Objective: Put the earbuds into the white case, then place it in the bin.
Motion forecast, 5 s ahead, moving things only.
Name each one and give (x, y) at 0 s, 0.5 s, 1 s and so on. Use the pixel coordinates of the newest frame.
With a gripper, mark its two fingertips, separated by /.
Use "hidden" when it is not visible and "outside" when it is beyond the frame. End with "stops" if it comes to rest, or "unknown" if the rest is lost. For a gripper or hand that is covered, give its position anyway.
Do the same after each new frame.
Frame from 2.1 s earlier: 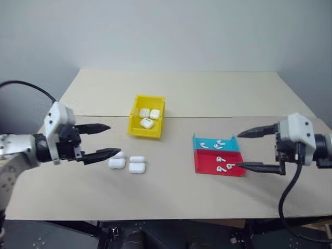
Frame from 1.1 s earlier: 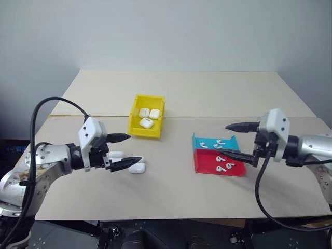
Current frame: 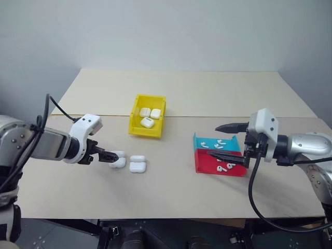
white earbud charging case: (117, 160) (117, 160) (118, 160) (115, 154) (110, 131) (163, 126) (188, 137) (197, 140) stops
left gripper: (105, 150)/(119, 158) (117, 153)/(126, 161) (120, 154)/(129, 160) (113, 151)/(123, 156) (106, 131)/(119, 137) (159, 121)/(172, 138) (184, 130)/(196, 152) (193, 132)/(206, 157) stops
right gripper: (215, 129)/(207, 153) (213, 131)/(205, 154) (213, 131)/(204, 154) (212, 131)/(203, 154) (214, 133)/(207, 156) (221, 142)/(219, 165) (227, 154)/(225, 171) (226, 162)/(223, 175) (224, 166)/(222, 179) (221, 167)/(220, 178) (219, 169)/(219, 177)

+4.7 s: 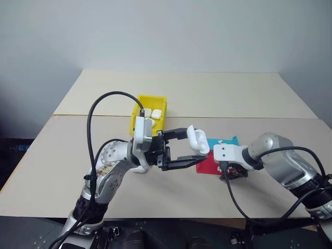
white earbud charging case: (198, 140) (196, 139) (195, 133) (198, 132) (200, 137) (200, 136) (197, 134) (194, 135) (197, 135) stops
white earbud: (221, 169) (220, 172) (220, 136) (210, 118) (205, 123) (203, 127) (199, 129) (196, 129) (198, 130) stops
left gripper: (193, 132)/(208, 157) (191, 132)/(206, 156) (190, 127)/(205, 150) (193, 126)/(208, 149) (197, 129)/(209, 154) (196, 129)/(209, 153) (193, 128)/(207, 151) (189, 128)/(204, 151) (192, 129)/(207, 152) stops
right gripper: (220, 168)/(219, 178) (219, 170)/(219, 176) (219, 133)/(216, 139) (210, 113)/(206, 121) (205, 118)/(200, 127) (204, 118)/(200, 137) (209, 120)/(206, 141) (219, 128)/(216, 140) (220, 135)/(219, 144) (217, 139)/(218, 147) (216, 141)/(218, 147)

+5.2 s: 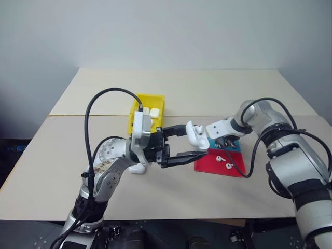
white earbud charging case: (198, 136) (197, 136) (194, 131) (198, 131) (198, 131) (198, 132) (198, 132) (197, 133) (199, 133) (198, 128) (176, 111)
white earbud: (218, 147) (215, 144) (220, 107) (217, 115) (205, 128) (203, 133) (203, 136) (202, 137) (203, 138) hidden hidden
left gripper: (192, 129)/(208, 153) (191, 130)/(206, 153) (189, 125)/(204, 148) (193, 125)/(208, 149) (193, 126)/(207, 149) (194, 126)/(207, 149) (194, 126)/(207, 149) (193, 127)/(205, 147) (195, 128)/(207, 147) (193, 122)/(204, 142) (171, 107)/(183, 120)
right gripper: (216, 142)/(218, 147) (213, 142)/(215, 146) (219, 103)/(217, 108) (215, 109)/(215, 116) (205, 121)/(205, 129) (204, 127)/(203, 136) (205, 130)/(204, 143) (208, 110)/(207, 114) (184, 125)/(184, 128) (191, 120)/(191, 123) (204, 111)/(204, 113)

